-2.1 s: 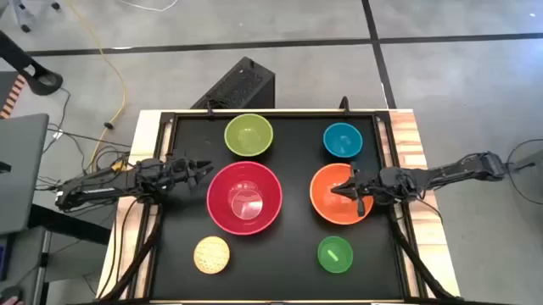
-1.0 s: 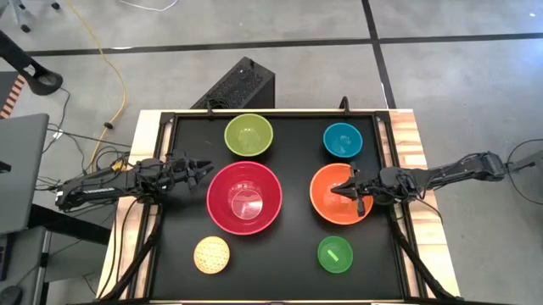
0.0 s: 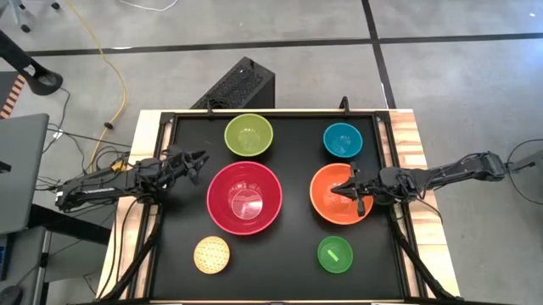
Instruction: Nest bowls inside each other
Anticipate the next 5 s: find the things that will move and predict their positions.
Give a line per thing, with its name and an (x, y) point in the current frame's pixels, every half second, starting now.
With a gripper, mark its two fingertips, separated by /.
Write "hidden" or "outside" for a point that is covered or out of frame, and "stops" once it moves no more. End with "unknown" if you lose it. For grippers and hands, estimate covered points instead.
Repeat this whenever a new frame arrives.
large orange bowl: (342, 194) (342, 194) (342, 194) (342, 194) (342, 194) (342, 194) (335, 194) (300, 194) (264, 194) (237, 195) (242, 197)
left gripper: (209, 157)/(205, 152) (211, 159)/(208, 155) (214, 158)/(212, 154) (218, 156)/(216, 151) (220, 151)/(217, 145) (220, 151)/(216, 144) (219, 150)/(215, 143) (215, 153)/(213, 144) (210, 155)/(211, 144) (206, 156)/(208, 144) (200, 155)/(203, 143)
right gripper: (331, 191)/(332, 189) (330, 184)/(331, 181) (341, 170)/(342, 165) (355, 167)/(358, 158) (352, 174)/(359, 163) (350, 175)/(357, 165) (345, 175)/(349, 169) (313, 174)/(317, 168) (280, 174)/(285, 168) (255, 174)/(259, 168) (256, 177)/(260, 171)

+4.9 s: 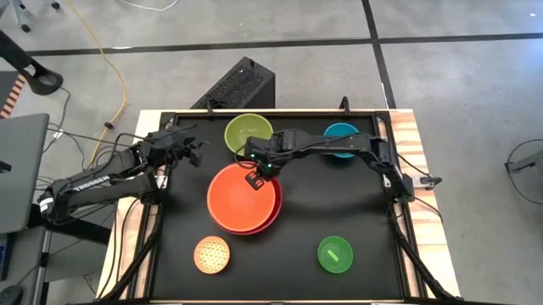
lime green bowl: (249, 135) (249, 135) (249, 135) (249, 135) (249, 135) (249, 135) (250, 135) (252, 133) (251, 138) (245, 167) (241, 186)
right gripper: (256, 177)/(260, 171) (256, 179)/(260, 173) (256, 174)/(262, 165) (257, 155)/(264, 145) (259, 136)/(267, 124) (264, 128)/(273, 119) (266, 135)/(274, 129) (269, 134)/(274, 131) (269, 137)/(274, 134) (266, 163)/(271, 161) (263, 182)/(268, 180)

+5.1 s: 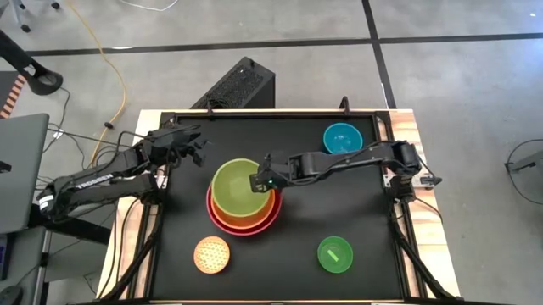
lime green bowl: (241, 187) (243, 193) (243, 198) stops
blue bowl: (343, 140) (343, 140) (343, 140) (343, 140) (343, 140) (343, 140) (343, 140) (343, 140) (341, 140) (340, 138) (310, 137)
right gripper: (262, 183)/(267, 181) (261, 188)/(267, 184) (260, 191)/(267, 185) (259, 185)/(270, 177) (278, 169)/(289, 161) (318, 146)/(331, 138) (345, 136)/(359, 131) (351, 141)/(363, 137) (353, 141)/(359, 139) (354, 136)/(360, 134) (326, 135)/(332, 133)

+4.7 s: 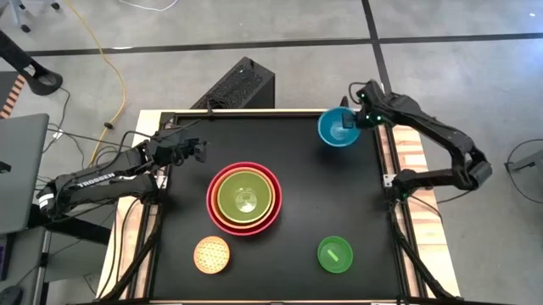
blue bowl: (339, 127) (291, 143) (245, 183) (239, 194) (242, 195) (244, 196) stops
left gripper: (205, 152)/(208, 141) (205, 152)/(208, 141) (206, 152)/(208, 141) (207, 156)/(210, 143) (207, 155)/(210, 143) (207, 155)/(210, 143) (207, 154)/(210, 142) (205, 150)/(208, 139) (207, 155)/(210, 147) (209, 185)/(213, 178) (197, 224)/(203, 216)
right gripper: (354, 125)/(360, 123) (308, 141)/(314, 140) (260, 177)/(265, 174) (251, 184)/(256, 180) (260, 187)/(265, 180) (269, 191)/(273, 180) (278, 194)/(282, 180) (310, 217)/(314, 202) (311, 225)/(314, 211) (285, 229)/(287, 215) (281, 240)/(283, 227)

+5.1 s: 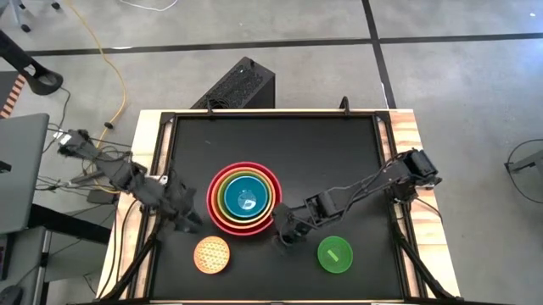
small patterned peach bowl: (211, 255) (211, 255) (211, 255) (207, 256) (202, 248) (226, 211) (241, 197) (246, 196) stops
left gripper: (194, 231)/(201, 224) (192, 247)/(204, 238) (194, 255)/(205, 247) (194, 255)/(201, 250) (191, 243)/(195, 239) (214, 206)/(218, 202) (231, 190)/(233, 185) (237, 189)/(238, 184) (238, 190)/(238, 182) (233, 187)/(234, 177) (213, 180)/(216, 168)
right gripper: (281, 242)/(283, 229) (291, 253)/(293, 239) (294, 256)/(297, 242) (293, 253)/(297, 239) (292, 252)/(296, 238) (290, 252)/(293, 239) (288, 255)/(291, 241) (287, 257)/(290, 243) (287, 257)/(290, 243) (294, 254)/(297, 241) (326, 252)/(325, 238)

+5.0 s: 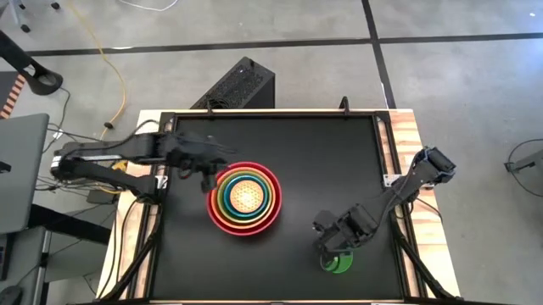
small translucent green bowl: (335, 254) (335, 254) (335, 254) (334, 254) (310, 232) (271, 198) (247, 188) (246, 192) stops
left gripper: (213, 180)/(216, 168) (208, 180)/(210, 174) stops
right gripper: (326, 252)/(325, 238) (330, 250)/(329, 236) (331, 247)/(331, 238) (331, 245)/(330, 238) (310, 223)/(310, 217) (275, 190)/(278, 185) (251, 181)/(255, 176) (249, 186)/(254, 180) (249, 186)/(254, 180) (249, 189)/(256, 180) (252, 187)/(259, 177)

